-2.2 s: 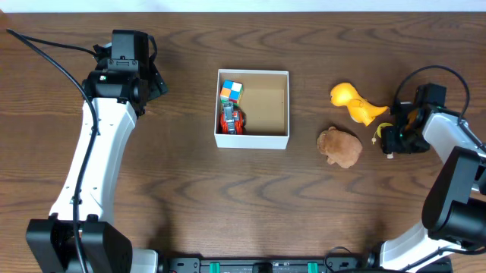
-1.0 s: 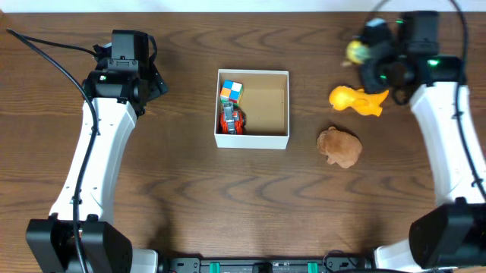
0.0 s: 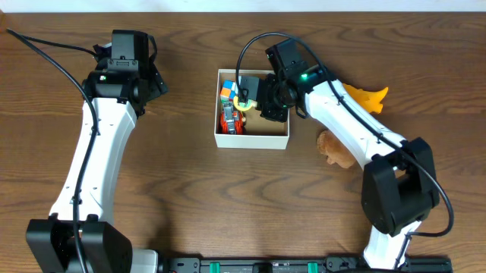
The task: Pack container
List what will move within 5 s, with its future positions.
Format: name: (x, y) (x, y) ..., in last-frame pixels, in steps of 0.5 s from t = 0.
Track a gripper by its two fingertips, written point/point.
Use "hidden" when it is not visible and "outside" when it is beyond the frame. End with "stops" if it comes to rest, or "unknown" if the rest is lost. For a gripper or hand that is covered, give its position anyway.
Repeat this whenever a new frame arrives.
yellow rattle drum with wooden handle: (252, 104) (257, 110) (258, 111) (259, 111) (259, 111) (259, 111) (259, 111) (259, 111) hidden hidden (259, 111)
brown plush animal: (339, 147) (339, 147) (339, 147) (339, 147) (339, 147) (342, 144) (333, 107) (264, 101) (256, 112) (256, 119) (263, 120)
robot's right gripper: (258, 107)/(259, 104) (262, 113)/(265, 101) (284, 94)/(301, 67) (342, 114)/(369, 95) (329, 142)/(355, 127) (340, 137)/(340, 137) (331, 100)/(332, 100) (270, 96)/(270, 96) (252, 112)/(252, 111) (256, 115)/(256, 114) (265, 114)/(265, 113)

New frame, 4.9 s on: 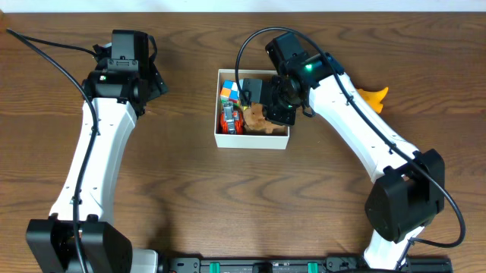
brown plush animal: (264, 119) (262, 122) (262, 126) stops
orange-yellow toy animal: (358, 101) (358, 101) (358, 101) (358, 101) (358, 101) (358, 101) (358, 101) (352, 100) (331, 82) (284, 68) (269, 74)
robot's right gripper: (266, 113)/(266, 113) (262, 125)/(262, 124) (261, 134)/(264, 121) (258, 140)/(261, 120) (255, 126)/(261, 103) (314, 86)/(334, 60) (367, 92)/(392, 78) (360, 106)/(367, 101) (341, 84)/(342, 83) (297, 65)/(297, 65) (280, 73)/(280, 73)

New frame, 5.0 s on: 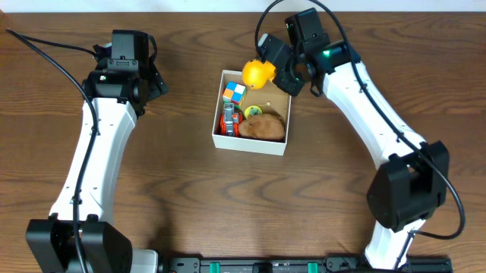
orange-yellow toy animal: (269, 74) (266, 78) (263, 82) (263, 89) (264, 96) (264, 102) stops
robot's right gripper: (280, 73)/(280, 73) (280, 76)/(280, 76) (274, 87)/(274, 87) (275, 87)/(275, 87) (272, 102)/(277, 93) (267, 106)/(278, 88) (271, 84)/(291, 57) (318, 56)/(355, 35) (322, 65)/(358, 45) (322, 65)/(358, 45) (325, 62)/(363, 41)

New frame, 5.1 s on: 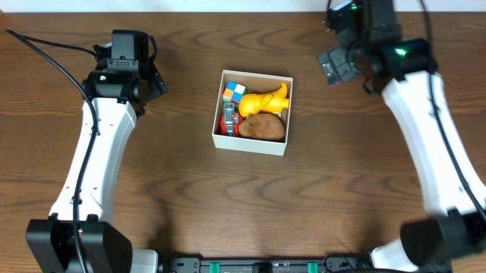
robot's left gripper: (110, 98)/(147, 82) (110, 98)/(147, 82) (110, 98)/(147, 82) (110, 98)/(147, 82) (110, 98)/(147, 82) (110, 98)/(147, 82) (110, 98)/(147, 82) (110, 98)/(147, 82) (110, 98)/(147, 82) (66, 96)/(111, 69) (32, 187)/(77, 157)
robot's right gripper: (329, 60)/(368, 39) (357, 61)/(417, 33) (320, 123)/(361, 100) (323, 150)/(364, 130) (329, 158)/(370, 142) (333, 160)/(373, 146) stops

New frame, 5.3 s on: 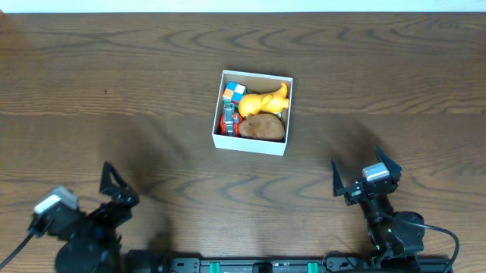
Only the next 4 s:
robot's left gripper: (67, 189)/(107, 163) (105, 168)/(138, 149) (118, 169)/(150, 152) (118, 168)/(150, 152) (123, 161)/(163, 156) stops

